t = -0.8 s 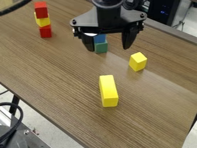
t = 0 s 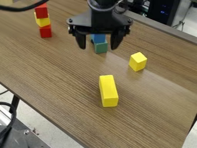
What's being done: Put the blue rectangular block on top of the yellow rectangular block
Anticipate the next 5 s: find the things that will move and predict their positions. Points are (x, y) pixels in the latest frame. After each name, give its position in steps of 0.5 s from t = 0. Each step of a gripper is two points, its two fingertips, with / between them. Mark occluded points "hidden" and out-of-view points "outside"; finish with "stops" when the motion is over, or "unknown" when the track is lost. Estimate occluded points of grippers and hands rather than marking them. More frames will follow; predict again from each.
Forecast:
blue rectangular block: (98, 31) (98, 31) (98, 31) (98, 31) (98, 31) (93, 30) (92, 35) (98, 48) (104, 61) (107, 75) (109, 80)
black robot gripper: (83, 49)/(113, 49) (84, 38)/(112, 37) (86, 30)/(111, 29) (87, 29)/(111, 29) (86, 30)/(108, 30) (83, 32)/(101, 31) (83, 39)/(100, 37) (89, 52)/(107, 50) (94, 66)/(114, 64) (96, 79)/(116, 77) (99, 85)/(118, 83)

